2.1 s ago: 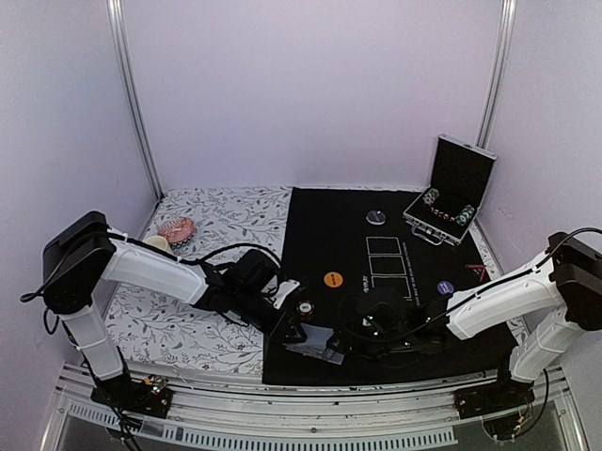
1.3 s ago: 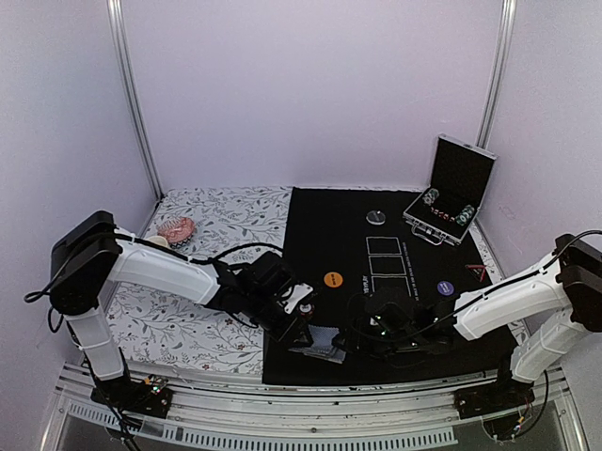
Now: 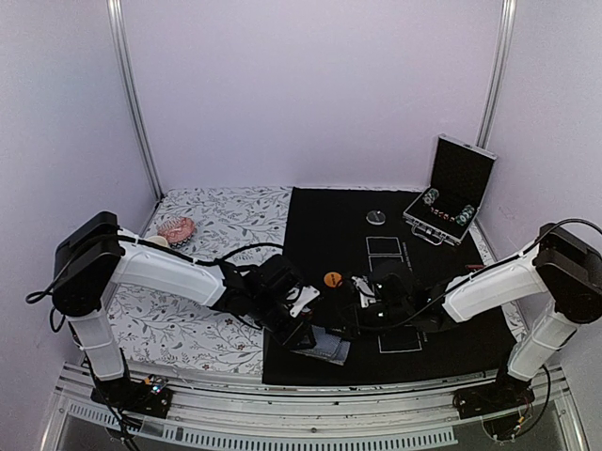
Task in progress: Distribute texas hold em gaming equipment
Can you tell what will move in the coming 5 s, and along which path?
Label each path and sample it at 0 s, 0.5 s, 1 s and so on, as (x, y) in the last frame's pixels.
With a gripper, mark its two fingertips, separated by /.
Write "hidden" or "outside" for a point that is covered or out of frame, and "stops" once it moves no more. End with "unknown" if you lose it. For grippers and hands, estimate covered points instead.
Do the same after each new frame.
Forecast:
left gripper: (309, 349)/(315, 343) (309, 348)/(316, 342) (314, 333)/(321, 328) (302, 334)/(309, 328) (293, 340)/(298, 336) (293, 344)/(298, 340) (294, 345)/(300, 340) (295, 345)/(301, 340) (297, 345)/(302, 340) (298, 345)/(303, 340) (301, 347)/(309, 338)
right gripper: (327, 332)/(329, 327) (326, 336)/(327, 331) (329, 335)/(331, 329) (341, 338)/(343, 333) (340, 341)/(342, 336) (340, 344)/(342, 339) (338, 340)/(340, 335) (336, 336)/(338, 331) (341, 342)/(343, 337) (343, 348)/(345, 341) (336, 343)/(338, 337)

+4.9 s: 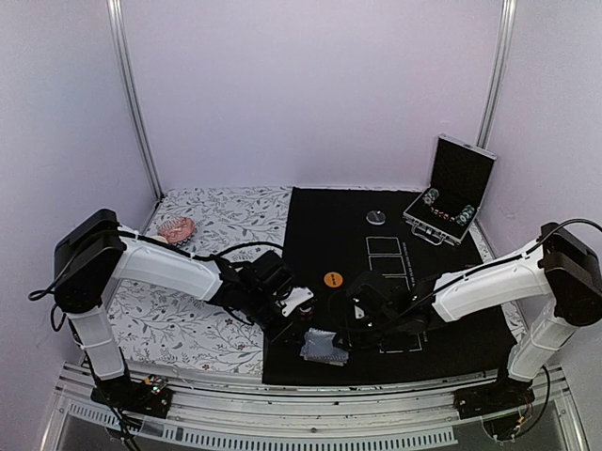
deck of blue-backed playing cards: (325, 347) (326, 347) (327, 347) (328, 348) (330, 348) (331, 348) (334, 347) (335, 346) (336, 346) (335, 345) (326, 327)
left gripper: (299, 346)/(305, 341) (306, 349)/(320, 331) (313, 352)/(335, 321) (321, 355)/(350, 310) (320, 357)/(355, 319) (320, 359)/(359, 328) (323, 357)/(361, 331) (323, 357)/(361, 333) (325, 354)/(362, 333) (325, 353)/(360, 333) (313, 337)/(350, 312)
right gripper: (333, 345)/(336, 338) (343, 340)/(345, 331) (354, 334)/(353, 325) (364, 329)/(362, 318) (366, 332)/(365, 320) (369, 336)/(368, 323) (369, 336)/(368, 323) (370, 336)/(369, 323) (371, 334)/(370, 321) (374, 329)/(373, 315) (356, 314)/(358, 303)

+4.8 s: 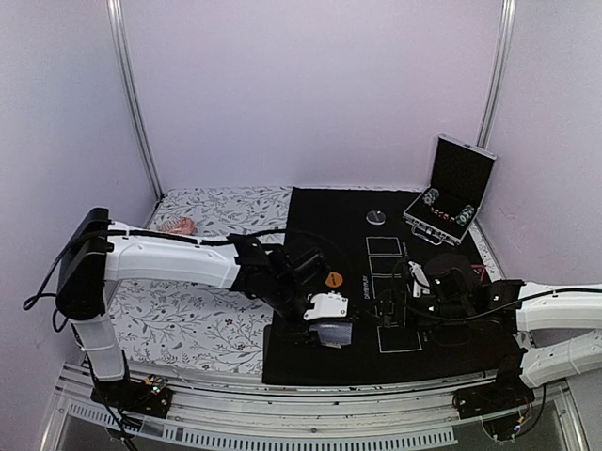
deck of blue-backed playing cards: (331, 332) (315, 316) (300, 303) (297, 300) (298, 299) (299, 300) (298, 302) (297, 303) (296, 299) stops
left gripper: (319, 342)/(357, 318) (302, 327)/(338, 301) (287, 314)/(322, 286) (283, 312)/(318, 282) (284, 311)/(318, 281) (285, 312)/(318, 282) (285, 317)/(320, 283) (285, 316)/(318, 285) (284, 311)/(318, 281) stops
right gripper: (365, 318)/(366, 306) (339, 308)/(341, 295) (316, 300)/(319, 287) (312, 299)/(315, 288) (304, 297)/(306, 283) (299, 294)/(301, 280) (300, 296)/(302, 284) (300, 295)/(302, 283) (301, 296)/(304, 283) (306, 295)/(309, 286) (312, 293)/(313, 288)

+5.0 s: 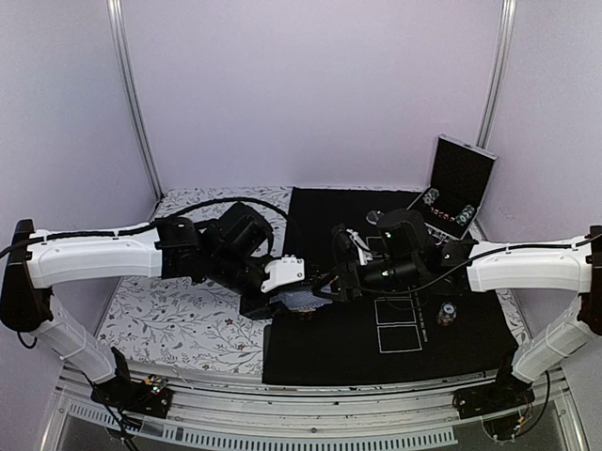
blue-backed playing card: (309, 294) (310, 294) (313, 293) (324, 289) (348, 283) (372, 276) (369, 292) (350, 314) (343, 314) (343, 313) (335, 320)
right gripper: (312, 293)/(313, 288) (315, 293)/(316, 288) (317, 291)/(317, 287) (327, 288)/(327, 284) (352, 283)/(352, 278) (377, 278)/(377, 273) (374, 293)/(374, 288) (354, 314)/(355, 310) (347, 314)/(348, 309) (347, 313)/(348, 308) (340, 319)/(341, 314)

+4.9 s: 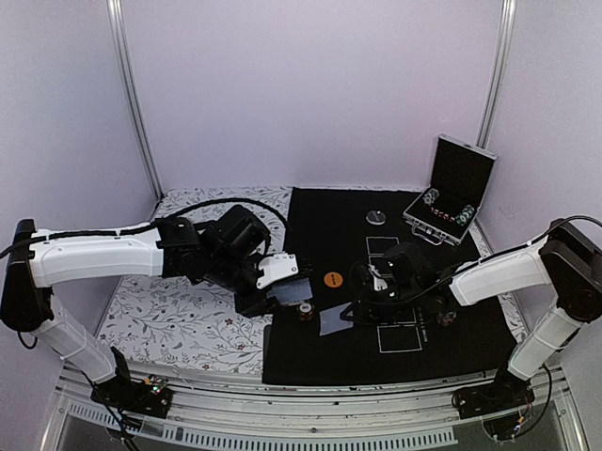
blue-backed playing card: (336, 319) (329, 329) (328, 334) stops
right gripper: (340, 318)/(341, 313) (333, 328)/(334, 324) (342, 323)/(343, 311) (318, 280)/(319, 269) (309, 281)/(310, 268) (303, 282)/(304, 268) (302, 283)/(304, 269) (300, 284)/(301, 275) (304, 284)/(305, 277) (310, 284)/(310, 277) (316, 283)/(316, 277)

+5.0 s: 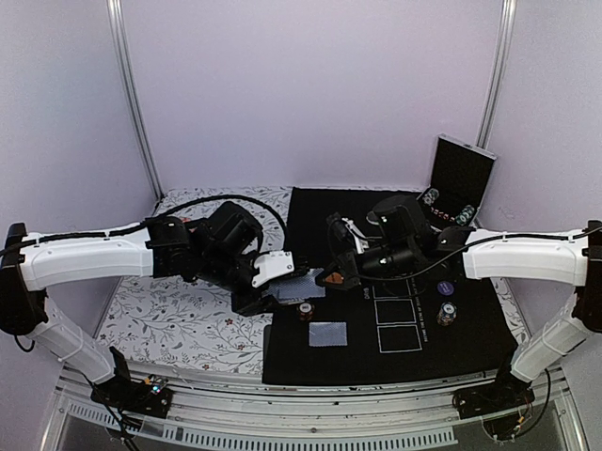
blue-backed playing card: (304, 284) (323, 269) (380, 246) (442, 248) (448, 260) (448, 260) (450, 260) (450, 260) hidden hidden hidden
right gripper: (316, 283)/(316, 277) (336, 268)/(336, 263) (392, 247)/(392, 242) (451, 250)/(451, 245) (457, 262)/(458, 258) (458, 264)/(459, 260) (454, 264)/(452, 251) (373, 248)/(372, 237) (311, 264)/(311, 253) (289, 279)/(290, 267) (293, 280)/(295, 270)

